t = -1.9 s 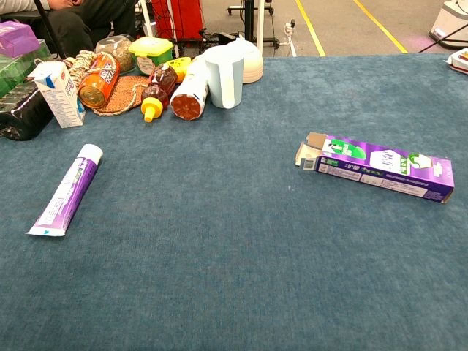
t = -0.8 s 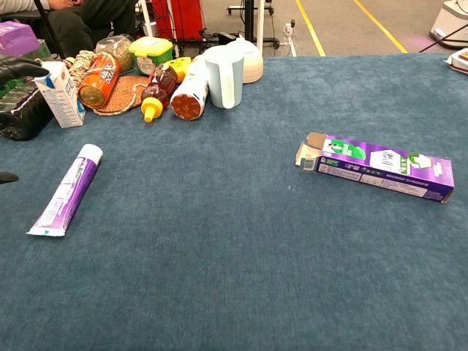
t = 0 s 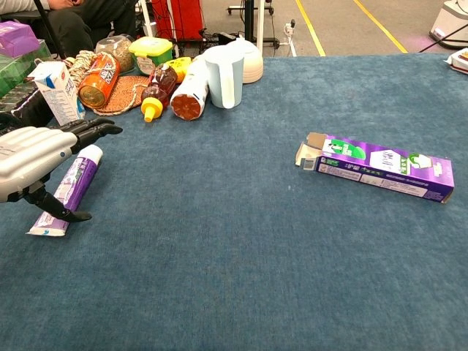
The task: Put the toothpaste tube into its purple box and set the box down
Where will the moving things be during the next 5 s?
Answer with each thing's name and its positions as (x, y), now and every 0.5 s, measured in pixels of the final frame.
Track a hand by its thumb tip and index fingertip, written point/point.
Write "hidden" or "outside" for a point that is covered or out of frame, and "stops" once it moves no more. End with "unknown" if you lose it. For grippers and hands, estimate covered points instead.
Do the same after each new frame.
purple toothpaste tube with white cap: (69, 192) (62, 189) (56, 179) (56, 179) (56, 179) (56, 179) (53, 174) (35, 142) (15, 75) (6, 59) (3, 62)
left robot hand: (91, 216)/(122, 130) (65, 207)/(90, 124) (34, 189)/(53, 109) (44, 193)/(68, 131) (52, 196)/(75, 148) (56, 197)/(69, 164) (57, 187)/(62, 161) (38, 155)/(41, 130) (0, 89)/(10, 62) (0, 73)/(0, 45) (0, 77)/(0, 48)
right robot hand: outside outside outside outside outside outside outside outside outside (424, 189)/(398, 112) (384, 187)/(372, 114)

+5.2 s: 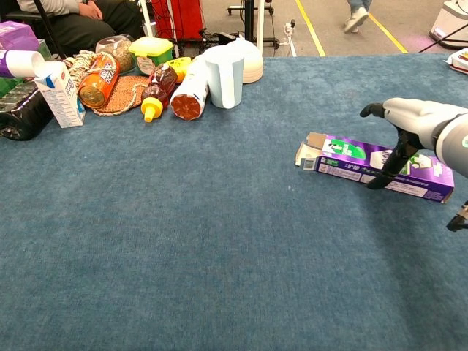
purple toothpaste tube with white cap: (2, 63) (2, 70) (4, 69) (39, 58) (87, 63) (126, 76) (145, 79) (147, 84) (154, 86) (162, 81) (175, 81)
purple toothpaste box: (379, 167) (379, 167) (380, 148) (342, 122) (307, 115) (298, 119) (283, 121) (280, 116) (277, 115) (273, 113) (269, 109)
left robot hand: (0, 79)/(0, 49) (0, 86)/(0, 56) (0, 85)/(0, 56) (34, 73)/(42, 46) (88, 78)/(101, 51) (124, 90)/(131, 65) (142, 92)/(147, 67) (146, 97)/(153, 72) (154, 99)/(159, 74) (162, 96)/(168, 71) (172, 98)/(180, 70)
right robot hand: (368, 186)/(361, 115) (379, 188)/(371, 127) (381, 170)/(380, 127) (348, 147)/(341, 98) (317, 141)/(305, 90) (308, 146)/(298, 94) (295, 148)/(284, 95) (291, 144)/(282, 90) (287, 143)/(279, 89) (283, 141)/(276, 87) (279, 137)/(274, 83)

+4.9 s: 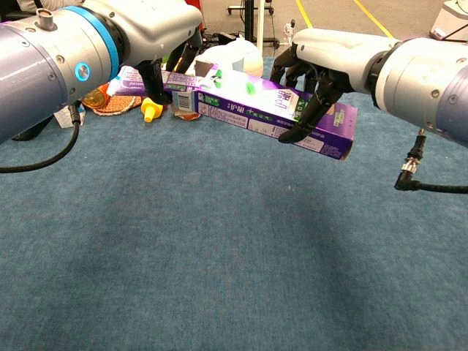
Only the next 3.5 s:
purple toothpaste tube with white cap: (174, 83) (178, 69) (171, 42) hidden hidden hidden hidden hidden
purple toothpaste box: (269, 110) (271, 101) (282, 67) (309, 29) (337, 12) (331, 65) (338, 131) (339, 166)
left robot hand: (171, 101)/(178, 74) (177, 84)/(187, 54) (184, 55)/(197, 0) outside outside outside outside outside
right robot hand: (279, 139)/(273, 85) (280, 130)/(277, 76) (288, 96)/(294, 42) (308, 52)/(326, 6) (327, 29)/(350, 6) (338, 96)/(338, 43) (350, 156)/(334, 111) (382, 158)/(344, 88)

